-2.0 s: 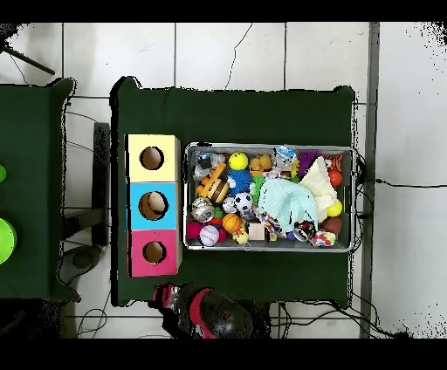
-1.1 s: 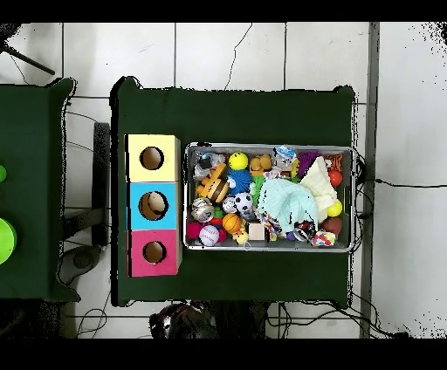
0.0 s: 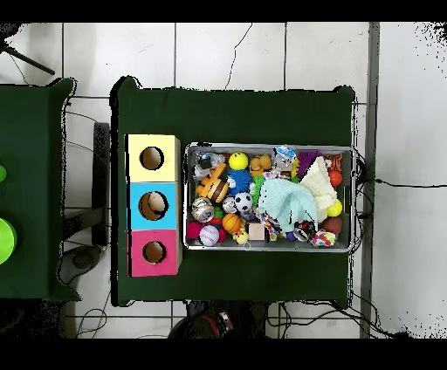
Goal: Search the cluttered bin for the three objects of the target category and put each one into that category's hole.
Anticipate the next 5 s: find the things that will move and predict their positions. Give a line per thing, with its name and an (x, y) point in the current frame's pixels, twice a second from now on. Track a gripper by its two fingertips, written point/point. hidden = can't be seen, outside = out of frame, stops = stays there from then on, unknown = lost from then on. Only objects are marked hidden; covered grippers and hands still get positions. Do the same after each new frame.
gripper: (217, 316)/(217, 316) (215, 312)/(215, 312) (222, 289)/(222, 289) (224, 283)/(224, 283) (225, 281)/(225, 281) (231, 267)/(231, 267) (244, 246)/(244, 246) (246, 243)/(246, 243) (247, 240)/(247, 240) stops

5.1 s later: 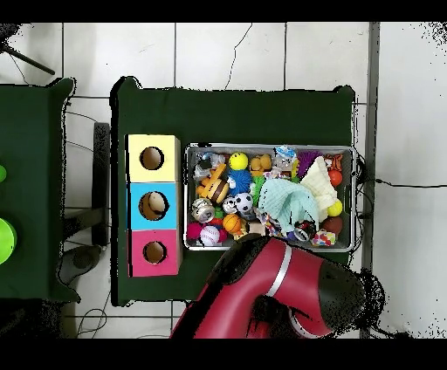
gripper: (247, 240)/(247, 240) (245, 242)/(245, 242) (244, 244)/(244, 244) (244, 245)/(244, 245) (238, 264)/(238, 264) (217, 316)/(217, 316) (212, 323)/(212, 323) (209, 337)/(209, 337) (203, 349)/(203, 349) (195, 333)/(195, 333) (189, 308)/(189, 308)

